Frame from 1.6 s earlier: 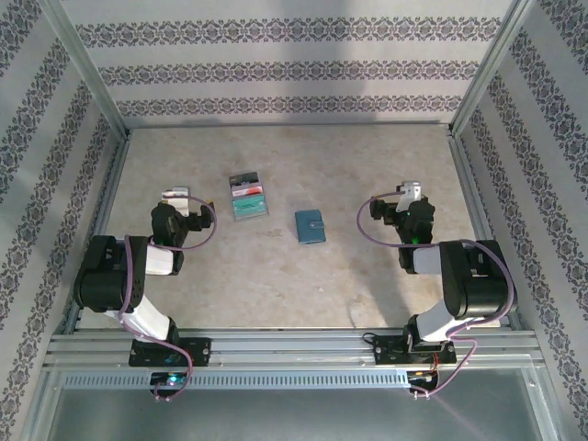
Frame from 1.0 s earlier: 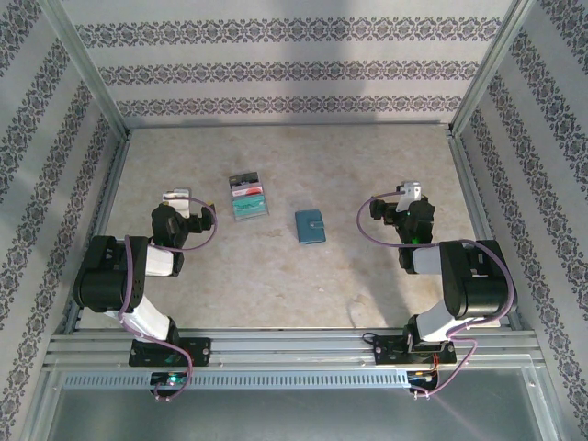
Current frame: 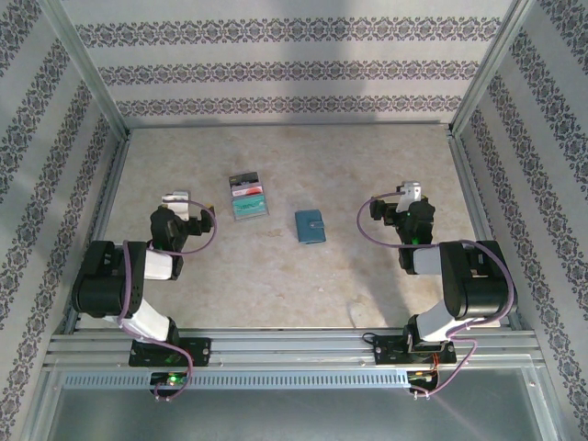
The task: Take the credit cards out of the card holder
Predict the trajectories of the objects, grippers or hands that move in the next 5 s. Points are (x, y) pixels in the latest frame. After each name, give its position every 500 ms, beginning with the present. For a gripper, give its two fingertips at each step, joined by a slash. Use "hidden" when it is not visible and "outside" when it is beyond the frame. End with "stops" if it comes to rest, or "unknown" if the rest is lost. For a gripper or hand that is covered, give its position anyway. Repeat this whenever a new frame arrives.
robot's left gripper: (177, 200)/(207, 202) (163, 192)/(196, 191) (170, 175)/(200, 168) (255, 210)/(277, 207) (285, 230)/(298, 229) (295, 230)/(304, 229) (299, 228)/(308, 227) (302, 227)/(305, 226) (301, 226)/(310, 225) (302, 226)/(308, 225) (297, 226)/(307, 225)
robot's right gripper: (379, 194)/(410, 194) (389, 189)/(421, 191) (398, 192)/(430, 202) (369, 208)/(400, 217) (328, 210)/(348, 215) (314, 216)/(329, 221) (310, 219)/(322, 223) (310, 219)/(321, 224) (310, 219)/(320, 223) (310, 219)/(319, 223) (311, 219)/(314, 221)

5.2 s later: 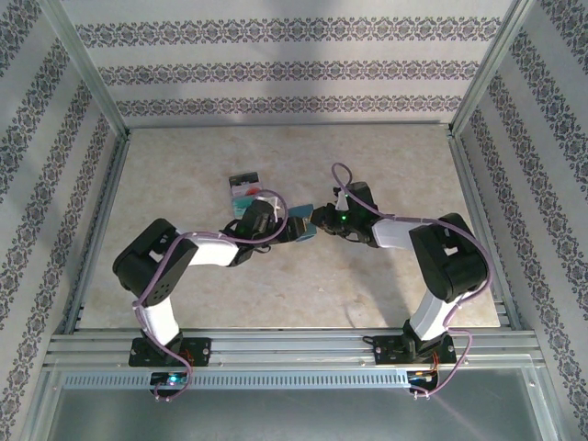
blue card holder: (302, 222) (303, 214) (304, 206) (305, 202) (304, 206) (306, 209) (309, 210) stops
robot's left gripper: (293, 223)/(305, 221) (276, 196)/(290, 193) (294, 207)/(303, 206) (304, 204)/(307, 203) (302, 207)/(304, 207) (306, 212)/(308, 213) stops
robot's right gripper: (310, 218)/(312, 219) (316, 205)/(317, 205) (320, 196)/(320, 197) (315, 197)/(319, 201) (320, 203)/(329, 206) (309, 209)/(319, 210) (312, 209)/(322, 211) (311, 204)/(322, 206) (312, 203)/(322, 206) (314, 206)/(325, 209) (316, 208)/(322, 210)

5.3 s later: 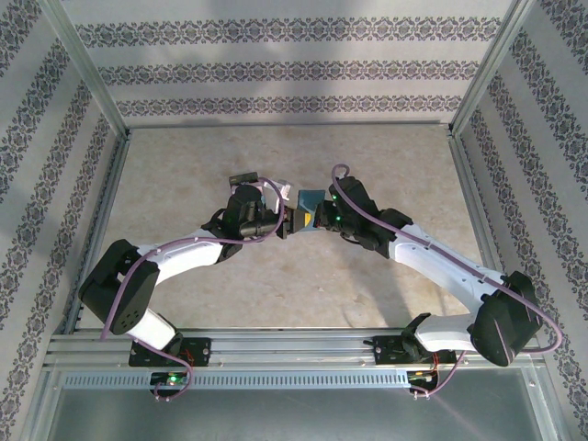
blue card holder: (311, 210) (311, 209) (311, 209) (317, 209) (316, 206) (315, 203) (314, 200) (316, 196) (312, 198) (309, 204) (310, 205)
robot's left gripper: (309, 212)/(311, 213) (309, 210)/(311, 212) (306, 210)/(308, 212) (311, 210)/(313, 212) (311, 208)/(312, 211) (310, 206)/(311, 208) (311, 203)/(312, 205) (314, 201)/(314, 202) (316, 203)/(317, 206) stops
robot's right gripper: (319, 211)/(320, 211) (330, 214)/(339, 216) (328, 208)/(346, 212) (313, 215)/(331, 213) (315, 215)/(330, 213) (328, 211)/(339, 210) (328, 210)/(336, 208) (328, 206)/(333, 205) (326, 206)/(327, 206) stops

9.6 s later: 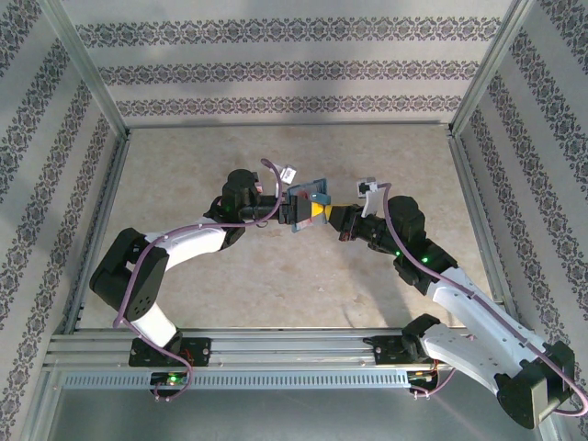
blue card holder: (309, 204) (311, 204) (311, 204) (311, 203) (310, 204) (312, 204) (315, 205) (317, 206) (318, 209) (319, 213) (319, 222)
robot's left gripper: (319, 204)/(323, 206) (319, 204)/(322, 207) (320, 205)/(322, 207) (320, 202)/(324, 206) (322, 204)/(326, 207) (325, 203)/(327, 206) (326, 205)/(328, 208) (325, 206)/(328, 210) (325, 208)/(328, 212) (326, 208)/(328, 212) (313, 218)/(321, 220)
robot's right gripper: (326, 207)/(327, 207) (330, 207)/(332, 206) (329, 207)/(332, 206) (329, 205)/(330, 205) (325, 206)/(325, 206) (332, 205)/(332, 205) (334, 206)/(334, 206) (331, 207)/(338, 206) (336, 207)/(336, 207) (337, 207)/(337, 207) (337, 221)/(337, 221)

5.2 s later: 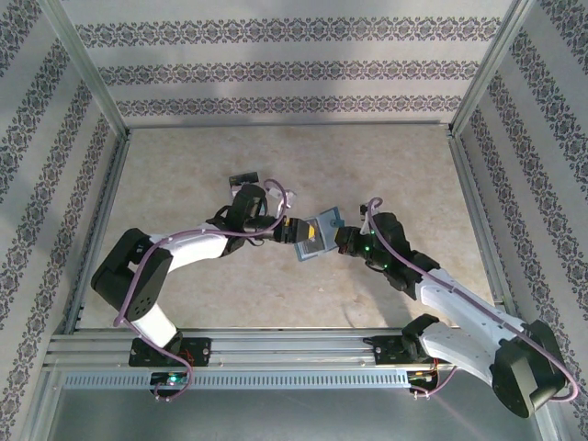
blue card holder: (319, 233) (316, 254) stops
robot's left gripper: (306, 228)/(316, 230) (291, 241)/(305, 242) (304, 241)/(317, 246) (307, 248)/(318, 252) (307, 249)/(317, 251) (307, 249)/(318, 251) (304, 247)/(316, 250) (295, 240)/(308, 244) (291, 236)/(302, 240) (300, 244)/(308, 247) (301, 245)/(309, 248)
robot's right gripper: (336, 231)/(336, 231) (334, 251)/(334, 251) (348, 246)/(357, 250) (330, 249)/(333, 250) (333, 238)/(336, 239) (344, 243)/(347, 245) (343, 246)/(346, 247) (342, 233)/(350, 237) (316, 240)/(325, 242) (316, 243)/(324, 245) (314, 248)/(321, 250)

